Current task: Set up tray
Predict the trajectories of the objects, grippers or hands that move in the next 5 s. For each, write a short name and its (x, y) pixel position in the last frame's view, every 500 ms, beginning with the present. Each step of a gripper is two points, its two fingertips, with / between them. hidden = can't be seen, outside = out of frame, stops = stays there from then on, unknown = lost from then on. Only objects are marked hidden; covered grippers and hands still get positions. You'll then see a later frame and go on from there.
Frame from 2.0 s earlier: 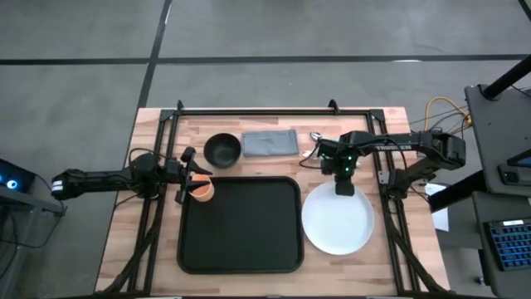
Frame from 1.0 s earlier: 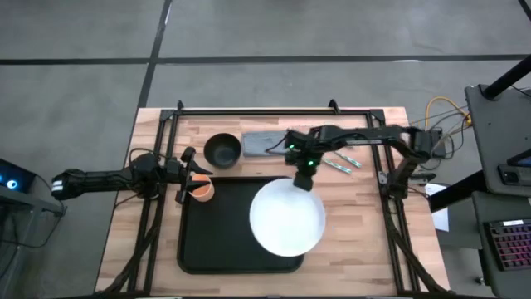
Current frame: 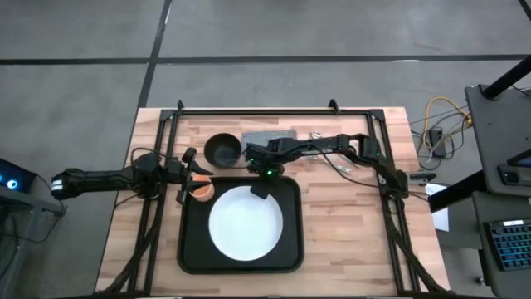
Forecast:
white plate: (246, 223) (225, 230) (218, 231) stops
robot's right gripper: (261, 195)/(261, 195) (242, 202)/(242, 202) (238, 204)/(238, 204) (239, 208)/(240, 206) (235, 208)/(239, 204) (234, 206)/(237, 201) (234, 199)/(235, 191) (234, 217)/(232, 209) (239, 218)/(237, 209) (269, 201)/(267, 191) (294, 199)/(291, 189)

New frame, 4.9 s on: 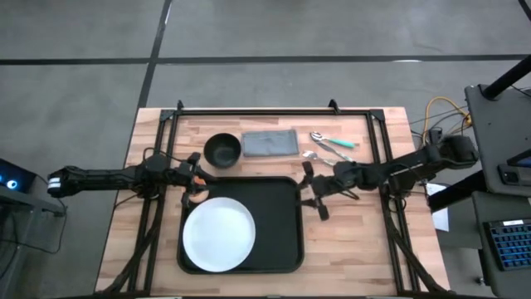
robot's left gripper: (217, 179)/(216, 186) (217, 175)/(216, 181) (217, 173)/(216, 179) (215, 161)/(216, 167) (222, 151)/(224, 157) (233, 155)/(235, 164) (230, 147)/(234, 159) (229, 152)/(232, 164) (224, 157)/(228, 169) (226, 165)/(226, 166) (227, 166)/(227, 166)
robot's right gripper: (290, 201)/(288, 192) (306, 188)/(304, 179) (324, 188)/(322, 179) (331, 192)/(329, 183) stops

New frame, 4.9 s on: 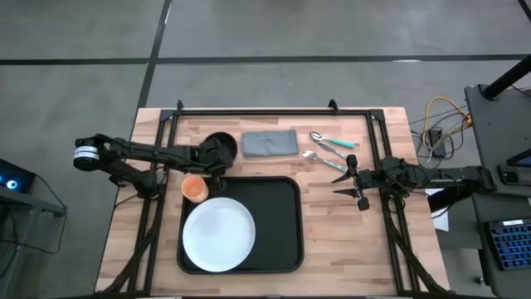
black bowl: (219, 149) (228, 160) (230, 192) (226, 205) (222, 218) (219, 229) (216, 232) stops
robot's left gripper: (227, 166)/(227, 166) (231, 179)/(231, 179) (225, 212)/(225, 212) (214, 239)/(214, 239) (214, 246)/(214, 246) (210, 250)/(210, 250) (208, 253)/(208, 254) (208, 250)/(204, 256) (218, 235)/(214, 242) (212, 193)/(211, 201) (199, 175)/(199, 183)

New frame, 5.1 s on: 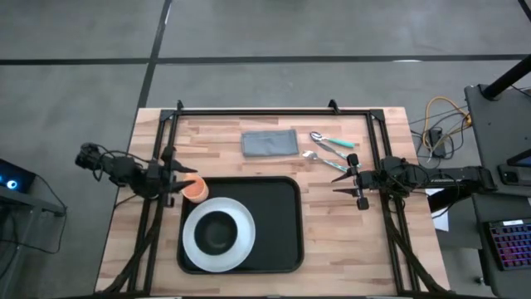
robot's left gripper: (198, 172)/(198, 180) (203, 177)/(203, 185) (206, 167)/(206, 175) (205, 167)/(205, 175) (207, 173)/(207, 180) (210, 176)/(209, 183) (213, 179)/(213, 186) (212, 177)/(212, 184) stops
robot's right gripper: (333, 190)/(331, 183) (332, 189)/(331, 182) (332, 188)/(331, 180) (332, 188)/(331, 181) (332, 188)/(331, 181) (332, 189)/(330, 181) (333, 185)/(331, 178) (332, 154)/(334, 149) (328, 127)/(330, 124) (305, 121)/(308, 119) (295, 125)/(298, 123)

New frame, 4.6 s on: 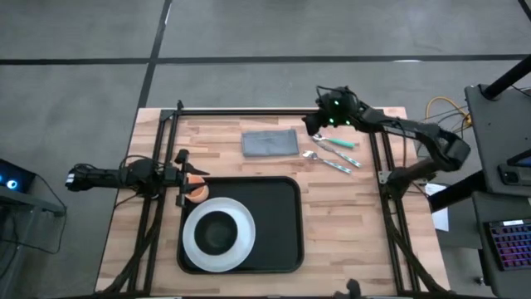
gray folded napkin: (270, 143) (270, 143) (270, 143) (270, 143) (270, 143) (269, 143) (266, 143) (264, 142) (264, 142) (273, 151) (280, 178)
robot's right gripper: (301, 119)/(304, 117) (295, 126)/(299, 123) (294, 133)/(301, 129) (291, 139)/(297, 135) (292, 143)/(296, 140) (293, 142)/(293, 142) (289, 140)/(289, 140) (283, 139)/(283, 139) (278, 138)/(278, 138) (274, 144)/(274, 144) (281, 167)/(281, 167)

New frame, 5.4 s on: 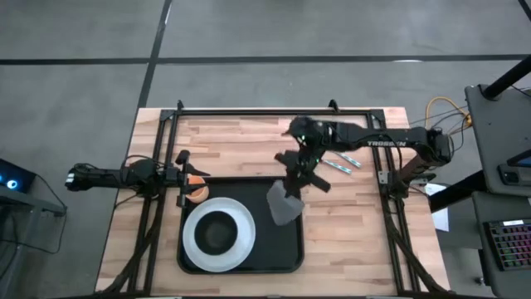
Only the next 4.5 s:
gray folded napkin: (285, 203) (285, 217) (286, 231) (288, 233) (290, 228) (285, 225) (280, 223) stops
robot's right gripper: (286, 196)/(285, 196) (285, 234)/(285, 234) (282, 231)/(282, 231) (291, 212)/(291, 212) (294, 198)/(294, 198) (280, 189)/(280, 189) (283, 200)/(283, 200) (275, 197)/(275, 197) (275, 200)/(273, 195) (273, 200)/(270, 188)

